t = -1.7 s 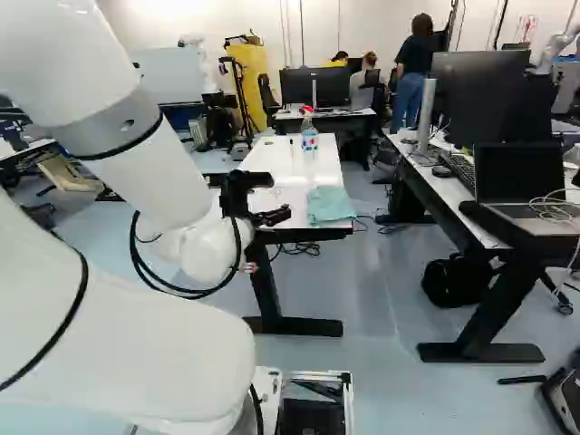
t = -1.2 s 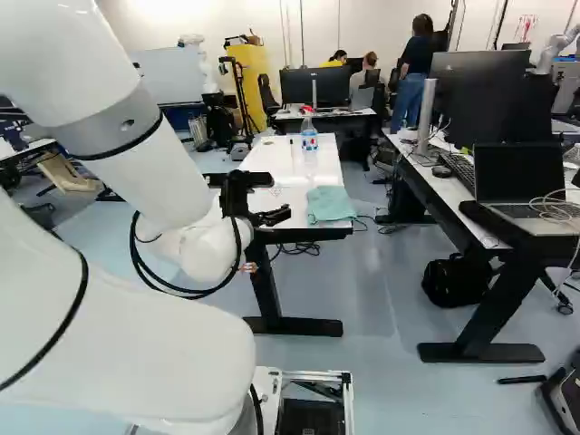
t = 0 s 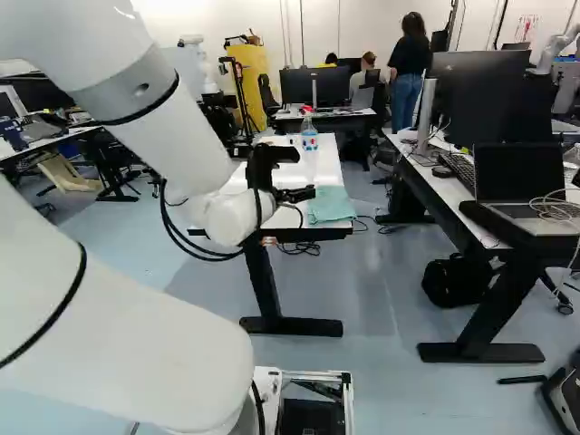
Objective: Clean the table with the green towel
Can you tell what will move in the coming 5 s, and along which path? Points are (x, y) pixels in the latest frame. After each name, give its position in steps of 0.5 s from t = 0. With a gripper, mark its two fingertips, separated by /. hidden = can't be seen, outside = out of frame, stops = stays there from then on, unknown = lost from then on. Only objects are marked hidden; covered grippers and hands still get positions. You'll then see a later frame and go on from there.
robot's right gripper: (274, 187)/(313, 190) (288, 185)/(327, 189) (300, 188)/(338, 193) (306, 192)/(344, 196) (309, 189)/(346, 191) (311, 183)/(346, 184) (311, 182)/(346, 184) (313, 188)/(348, 190) (318, 195)/(352, 198) (325, 197)/(346, 199) (336, 198)/(337, 198)

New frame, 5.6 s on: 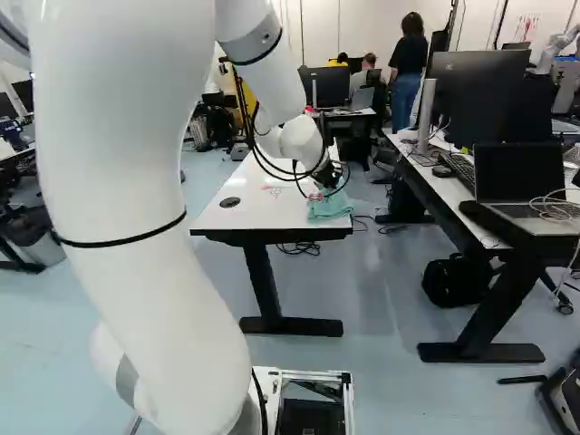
green towel: (330, 204) (321, 198) (313, 193) (303, 188) (295, 185) (295, 188) (296, 190) (296, 192) (292, 192) (287, 191) (281, 193)
robot's right gripper: (336, 188)/(337, 188) (328, 178)/(329, 178) (315, 175)/(316, 175) (305, 170)/(306, 170) (298, 166)/(299, 166) (298, 172)/(299, 172) (299, 180)/(300, 180) (299, 186)/(300, 186) (298, 187)/(299, 187) (289, 185)/(290, 185) (278, 184)/(279, 184)

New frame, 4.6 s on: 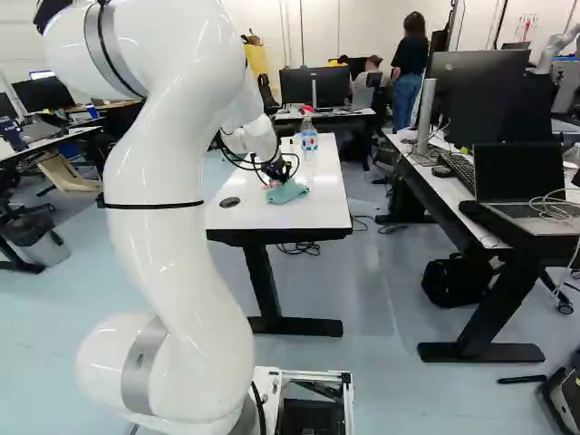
green towel: (286, 191) (280, 193) (273, 196) (270, 197) (278, 195) (286, 194) (291, 191) (289, 188) (283, 187) (277, 187) (273, 191)
robot's right gripper: (287, 185)/(288, 185) (275, 184)/(276, 184) (267, 187)/(268, 187) (273, 191)/(274, 191) (285, 191)/(286, 191) (297, 189)/(298, 189) (300, 184)/(301, 184) (294, 180)/(295, 180) (284, 177)/(285, 177) (273, 178)/(274, 178) (264, 181)/(265, 181)

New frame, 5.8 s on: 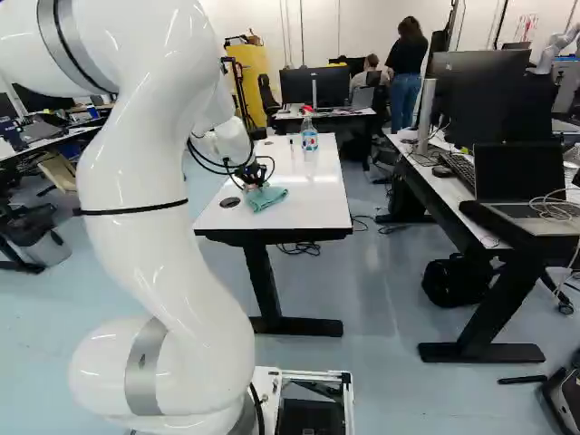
green towel: (266, 198) (272, 201) (277, 201) (278, 201) (279, 201) (279, 203) (279, 205) (286, 196) (288, 191) (285, 189) (281, 187)
robot's right gripper: (263, 189)/(264, 189) (273, 192)/(274, 192) (284, 193)/(285, 193) (285, 188)/(286, 188) (284, 191)/(285, 191) (284, 197)/(285, 197) (286, 191)/(287, 191) (292, 182)/(293, 182) (292, 176)/(293, 176) (284, 172)/(285, 172) (281, 172)/(281, 171)

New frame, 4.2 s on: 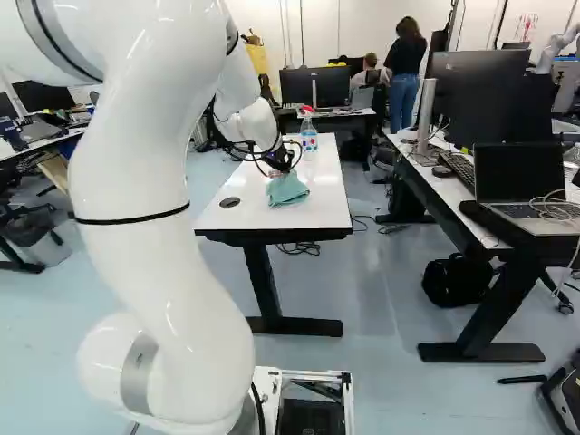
green towel: (287, 189) (284, 188) (280, 187) (279, 187) (279, 187) (276, 187) (269, 187) (265, 189) (265, 193) (270, 198) (277, 198)
robot's right gripper: (289, 174)/(290, 174) (281, 170)/(282, 170) (281, 175)/(282, 175) (282, 182)/(283, 182) (281, 181)/(282, 181) (275, 178)/(276, 177) (265, 177)/(266, 177) (259, 182)/(260, 181) (259, 187)/(260, 187) (267, 191)/(268, 191) (278, 191)/(279, 191)

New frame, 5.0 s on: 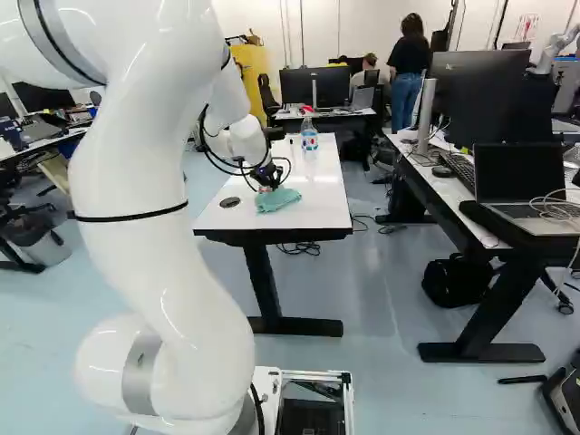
green towel: (277, 198) (281, 196) (284, 194) (286, 193) (283, 194) (279, 199) (277, 206) (276, 208) (285, 208) (297, 208) (311, 208)
robot's right gripper: (278, 191)/(279, 191) (290, 189)/(291, 189) (291, 184)/(292, 184) (289, 181)/(290, 181) (284, 181)/(285, 181) (280, 187)/(281, 187) (278, 194)/(279, 194) (278, 195)/(279, 194) (289, 194)/(290, 194) (304, 194)/(305, 194) (318, 194)/(319, 194)

